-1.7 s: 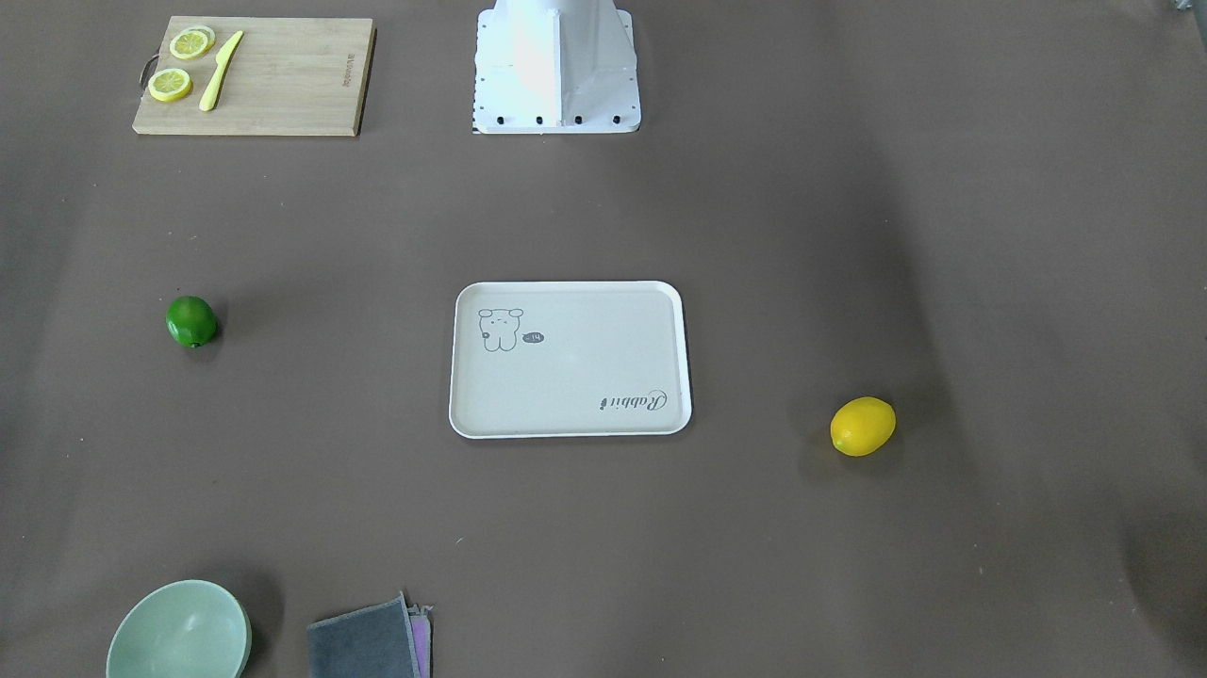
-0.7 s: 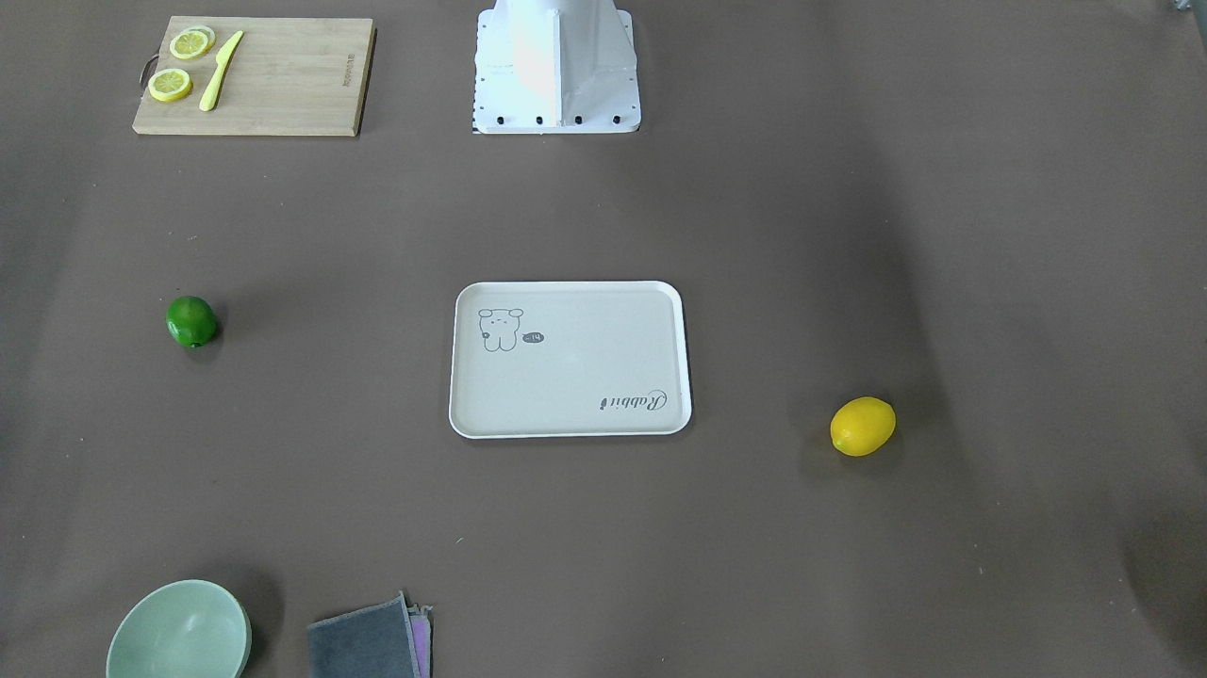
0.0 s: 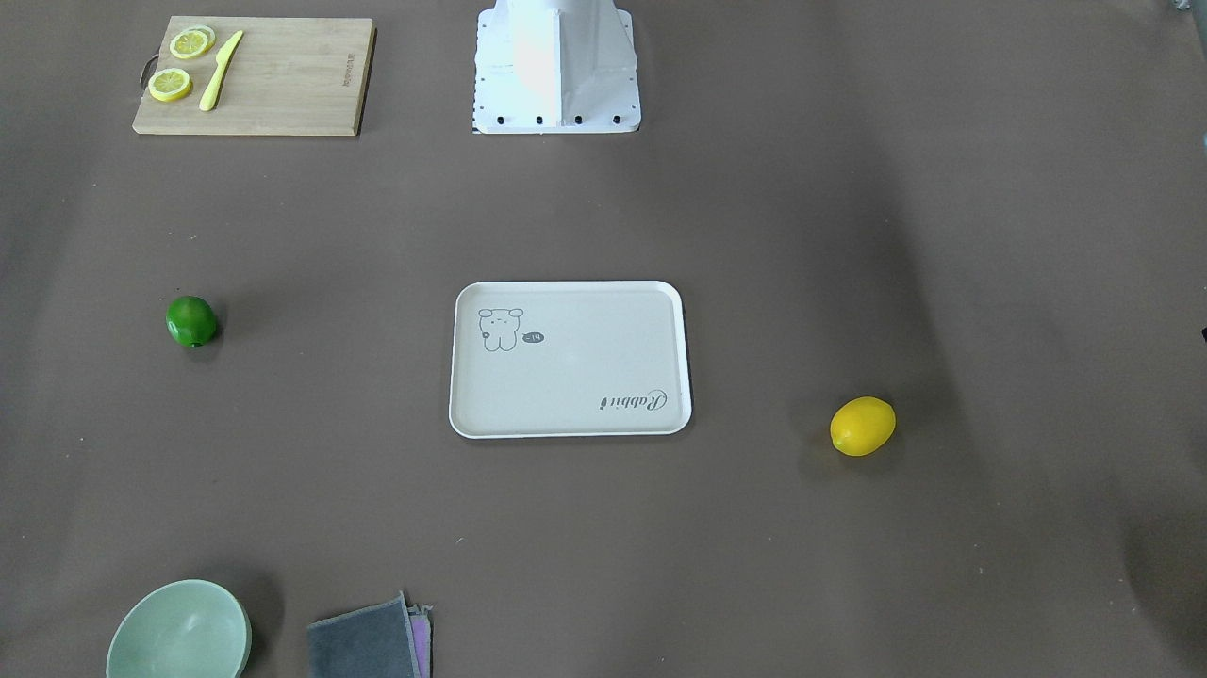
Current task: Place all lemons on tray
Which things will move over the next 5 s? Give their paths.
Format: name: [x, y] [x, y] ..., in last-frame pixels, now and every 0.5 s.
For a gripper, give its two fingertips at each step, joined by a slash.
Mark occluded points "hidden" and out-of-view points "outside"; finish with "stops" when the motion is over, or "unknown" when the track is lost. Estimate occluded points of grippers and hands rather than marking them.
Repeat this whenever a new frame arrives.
yellow lemon: [862, 426] [862, 426] [862, 426] [862, 426] [862, 426] [862, 426] [862, 426] [859, 426] [857, 427] [813, 415] [754, 397]
robot's left gripper: outside/[1205, 336] outside/[1197, 350] [1163, 394]/[1092, 365] [1002, 402]/[941, 365] [932, 406]/[874, 368] [913, 422]/[855, 385] [903, 424]/[845, 387] [897, 429]/[841, 392] [888, 426]/[834, 392] [861, 418]/[818, 400] [795, 394]/[751, 381]
robot's right gripper: outside outside outside [35, 348]/outside [52, 351]/outside stops

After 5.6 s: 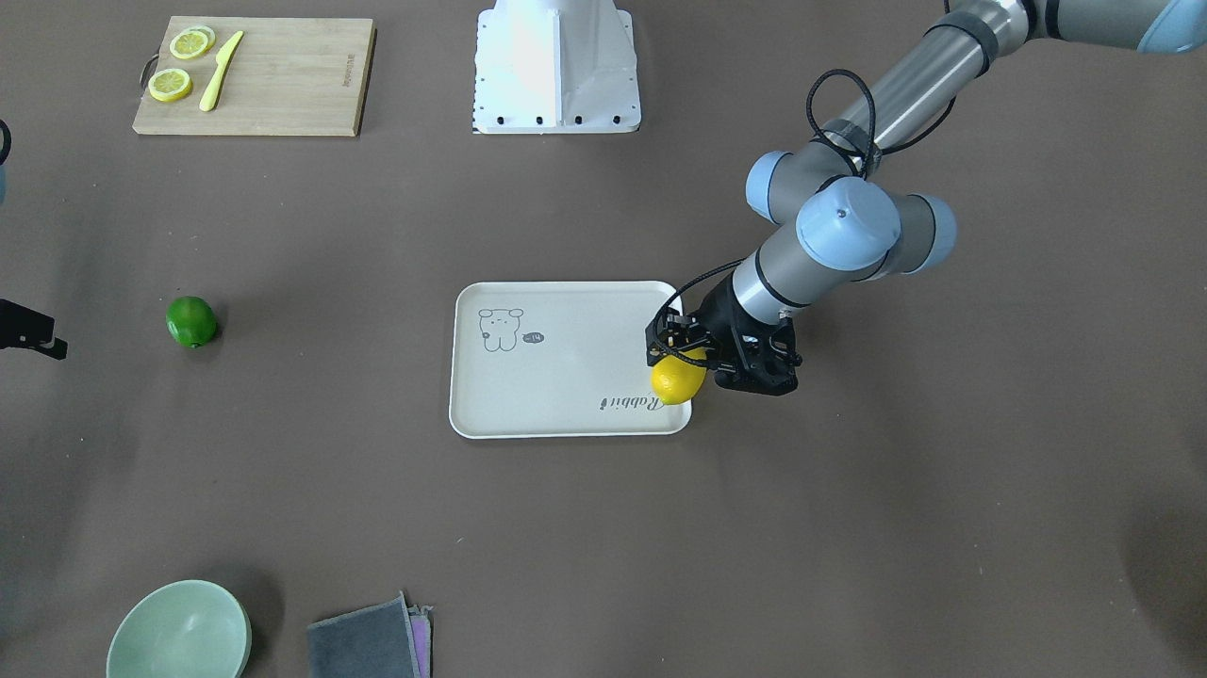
yellow lemon: [679, 375] [660, 366] [643, 358] stops
green lemon: [190, 320] [190, 320] [190, 320] [190, 320] [190, 320] [190, 320] [201, 323] [215, 327] [253, 331] [353, 335] [453, 339]
robot's left gripper: [699, 358]/[656, 351] [673, 339]/[623, 334] [688, 346]/[631, 346] [819, 401]/[760, 402] [957, 419]/[895, 407] [989, 413]/[927, 396] stops
robot's right gripper: [61, 353]/outside [61, 353]/outside [63, 354]/outside [90, 358]/[21, 362] [166, 333]/[96, 336] [223, 306]/[152, 317] [217, 303]/[150, 322] [211, 315]/[171, 326] [274, 317]/[232, 325] [421, 319]/[381, 322] [509, 322]/[470, 323]

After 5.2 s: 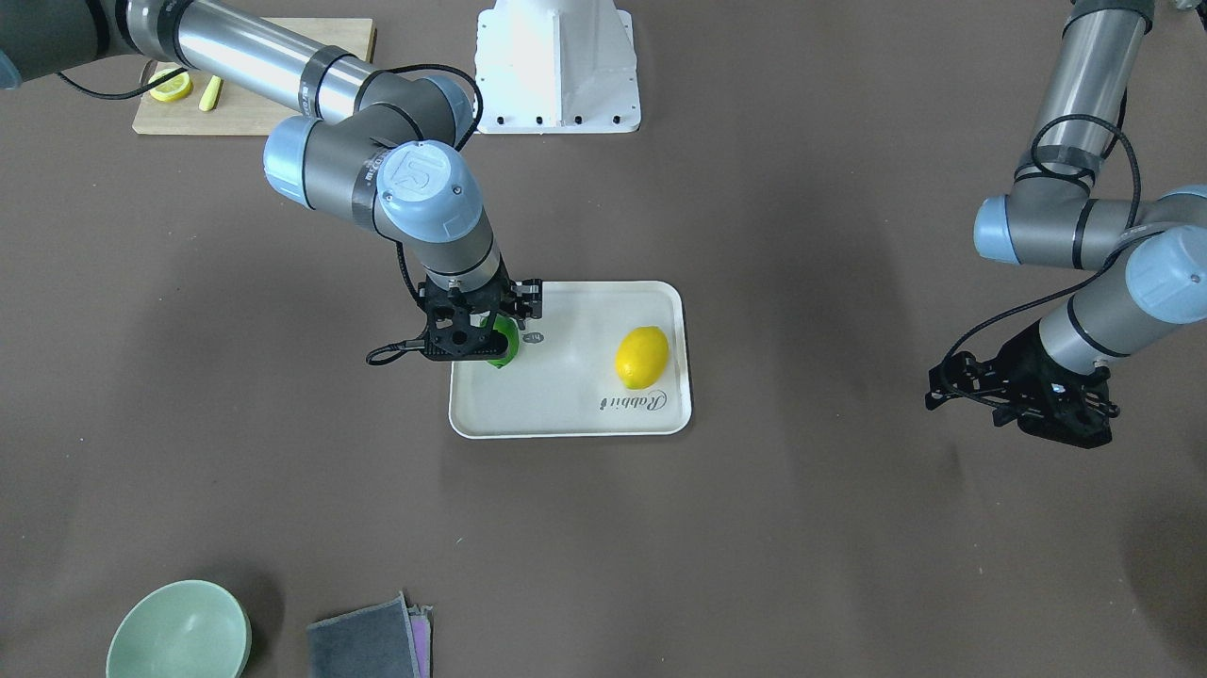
robot's left gripper: [989, 411]/[927, 395] [988, 411]/[926, 395] [988, 412]/[927, 396] [994, 413]/[932, 396] [1085, 422]/[1018, 403] outside/[1197, 361] outside outside outside outside outside
robot's right gripper: [520, 325]/[475, 327] [529, 325]/[462, 328] [487, 341]/[418, 341] [289, 359]/[214, 360] [51, 318]/outside outside outside stops

